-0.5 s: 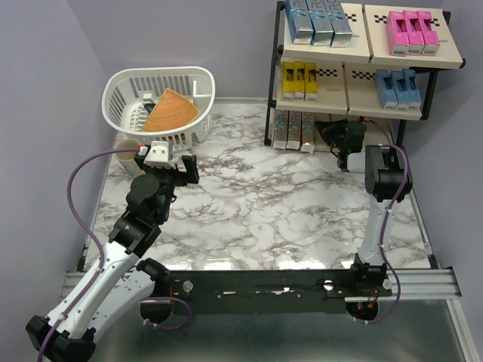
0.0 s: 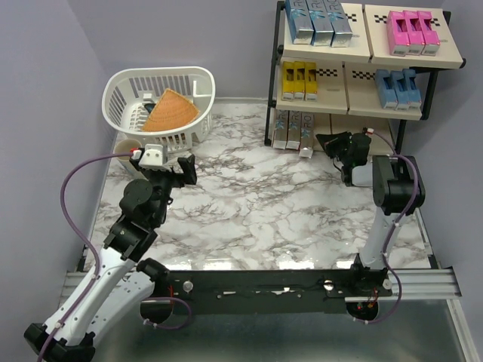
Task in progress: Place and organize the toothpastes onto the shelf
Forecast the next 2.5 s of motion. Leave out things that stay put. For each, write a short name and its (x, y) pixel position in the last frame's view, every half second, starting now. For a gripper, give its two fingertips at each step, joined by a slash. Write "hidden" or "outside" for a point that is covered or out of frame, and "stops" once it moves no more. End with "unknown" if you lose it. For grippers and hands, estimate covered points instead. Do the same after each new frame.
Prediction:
robot's left gripper: (162, 152)/(192, 154) (137, 158)/(167, 158) (121, 171)/(151, 166) (113, 176)/(142, 168) (114, 177)/(142, 170) (119, 176)/(147, 172)
robot's right gripper: (317, 136)/(318, 137) (335, 146)/(340, 151) (309, 165)/(310, 167) (304, 148)/(305, 149) (309, 159)/(314, 164) (361, 171)/(383, 177)

